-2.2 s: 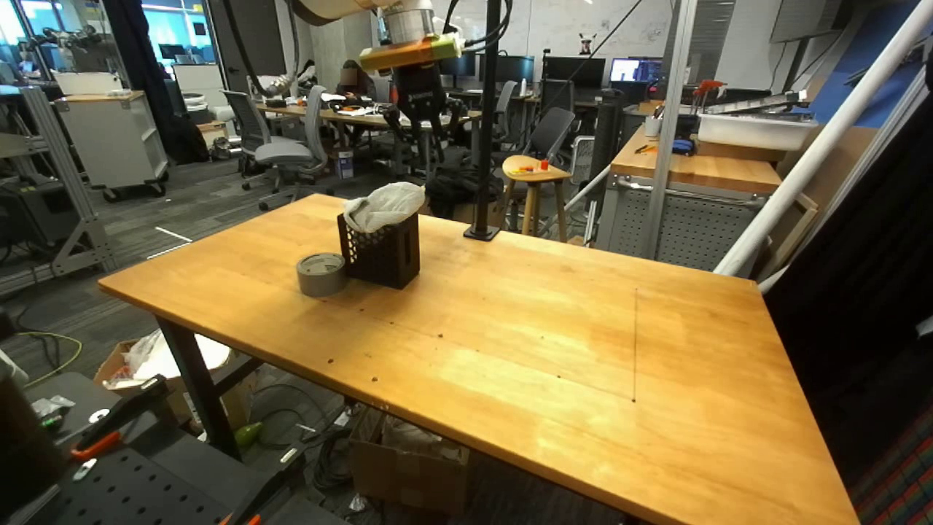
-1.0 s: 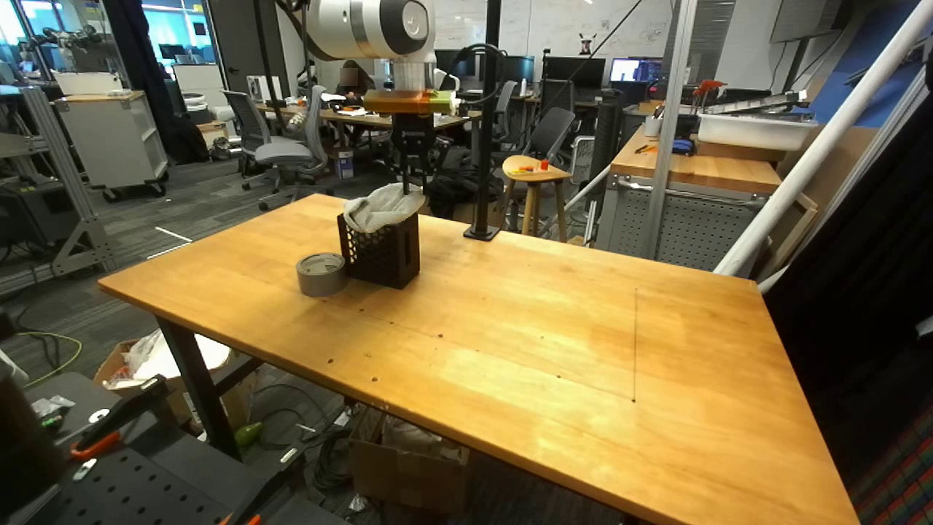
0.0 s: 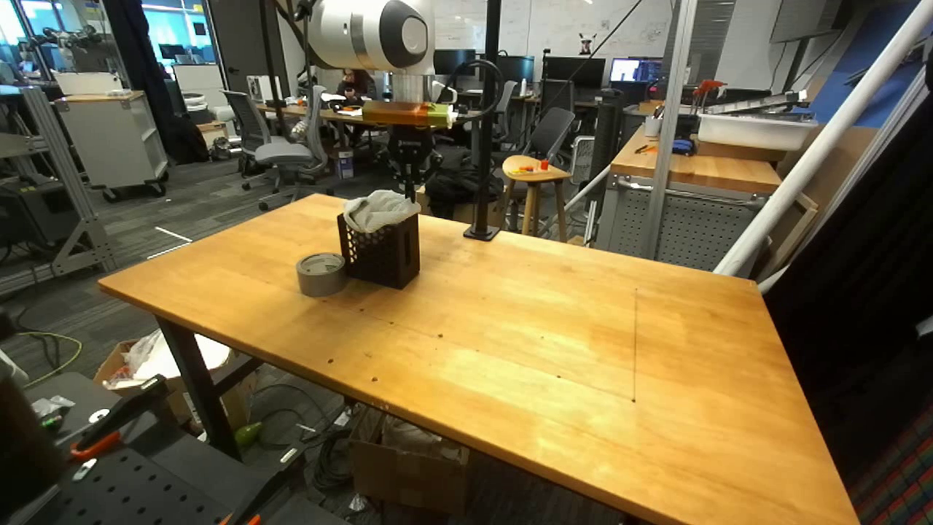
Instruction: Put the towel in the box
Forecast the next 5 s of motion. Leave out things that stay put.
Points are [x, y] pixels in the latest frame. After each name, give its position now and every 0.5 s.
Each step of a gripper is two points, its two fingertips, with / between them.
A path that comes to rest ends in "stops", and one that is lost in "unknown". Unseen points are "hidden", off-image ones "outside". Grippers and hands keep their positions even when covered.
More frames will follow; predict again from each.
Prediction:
light grey towel: [379, 214] [376, 214] [373, 214] [373, 216] [371, 219] [368, 223] [362, 228] [346, 229] [347, 229] [352, 230] [357, 232]
black mesh box: [379, 248] [379, 248] [379, 248] [379, 248] [379, 248] [378, 249] [374, 249] [357, 248] [354, 246] [358, 248] [362, 249]
gripper: [413, 203]/[411, 203] [407, 195]/[405, 195] [389, 195]/[387, 195] [380, 206]/[378, 206] [373, 211]/[371, 211] [368, 216]/[366, 216] [359, 229]/[357, 229] [339, 237]/[337, 236] [345, 233]/[343, 233] [372, 206]/[365, 205] [366, 198]/[352, 196]

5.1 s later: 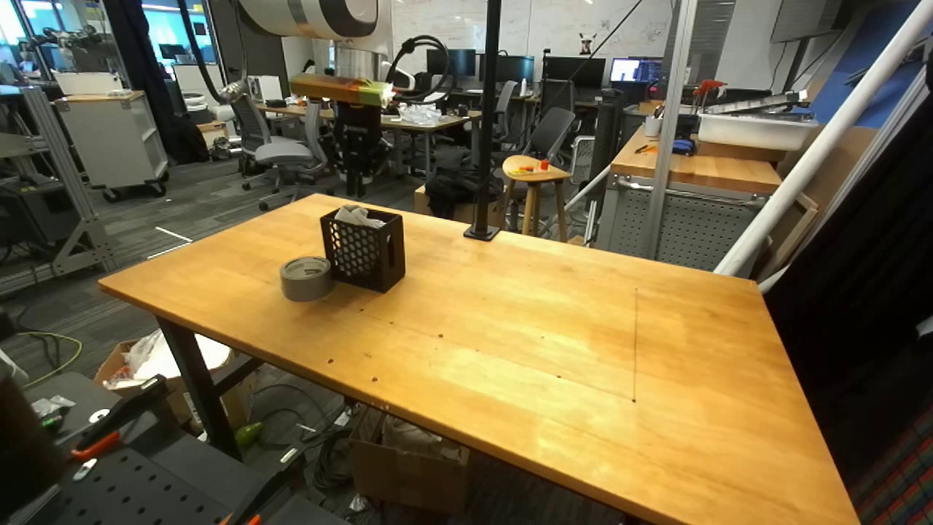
gripper: [363, 198]/[352, 196] [345, 202]/[344, 202] [337, 209]/[336, 209] [341, 215]/[340, 215] [352, 214]/[350, 214] [364, 215]/[362, 215] [365, 220]/[363, 220] [362, 227]/[360, 227] [367, 234]/[366, 233] [366, 230]/[364, 229] [362, 227]/[361, 226]

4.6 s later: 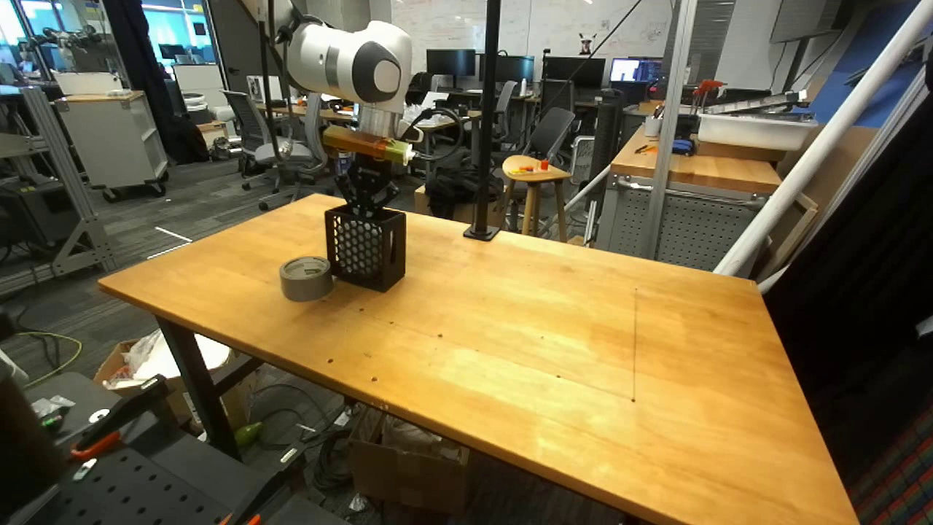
gripper: [363, 229]/[363, 228] [363, 227]/[361, 226] [369, 227]/[367, 227] [383, 220]/[382, 219] [382, 214]/[381, 214] [377, 213]/[375, 213] [367, 217]/[365, 217] [355, 238]/[354, 238] [356, 246]/[354, 246] [350, 245]/[348, 245] [353, 225]/[352, 224]

